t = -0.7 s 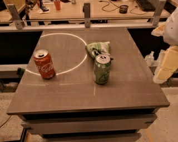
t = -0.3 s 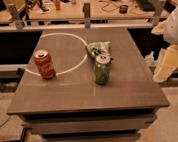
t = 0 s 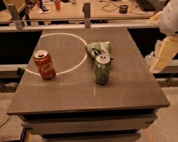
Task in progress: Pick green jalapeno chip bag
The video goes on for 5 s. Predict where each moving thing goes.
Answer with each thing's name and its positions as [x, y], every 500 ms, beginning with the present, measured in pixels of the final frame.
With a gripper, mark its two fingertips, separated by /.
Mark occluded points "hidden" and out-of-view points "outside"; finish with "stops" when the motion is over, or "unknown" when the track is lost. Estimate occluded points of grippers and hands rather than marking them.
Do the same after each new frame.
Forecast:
green jalapeno chip bag: [100, 51] [100, 51] [100, 51] [100, 51] [100, 51] [100, 51] [100, 51] [100, 51] [100, 50] [95, 50] [91, 52]
robot gripper with yellow fingers: [147, 22]/[153, 71] [138, 16]/[147, 63] [132, 9]/[137, 55] [126, 7]/[129, 49] [120, 11]/[125, 48] [117, 16]/[125, 50] [111, 24]/[122, 55] [102, 33]/[116, 60] [94, 37]/[112, 62] [90, 42]/[106, 59] [89, 45]/[102, 57]

